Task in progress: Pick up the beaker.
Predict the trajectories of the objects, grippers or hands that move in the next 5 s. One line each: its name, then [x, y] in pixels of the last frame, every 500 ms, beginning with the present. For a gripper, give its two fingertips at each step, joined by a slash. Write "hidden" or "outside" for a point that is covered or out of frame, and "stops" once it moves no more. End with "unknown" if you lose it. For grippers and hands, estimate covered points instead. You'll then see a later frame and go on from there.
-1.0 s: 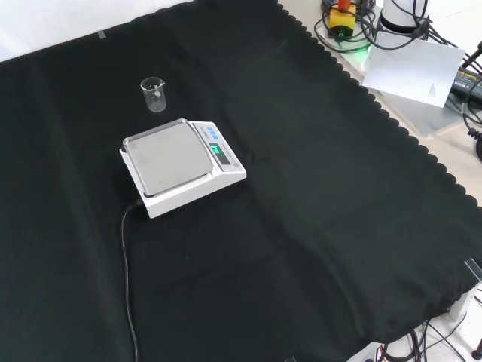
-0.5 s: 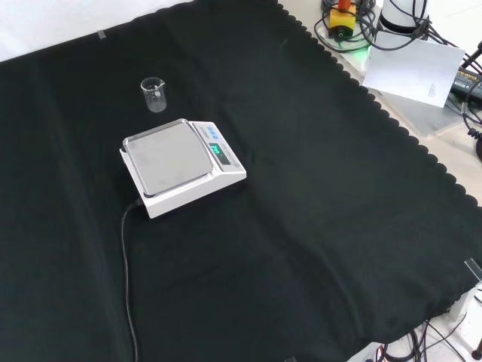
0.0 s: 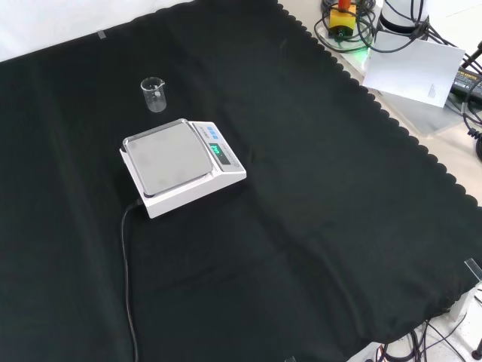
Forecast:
white and black robot gripper: outside outside [158, 8]/[201, 14] [140, 24]/[184, 29] [127, 39]/[170, 43] [123, 60]/[161, 61] [125, 72]/[162, 72] [128, 83]/[164, 82] [128, 91]/[168, 90] [132, 93]/[169, 92] [138, 94]/[169, 93]

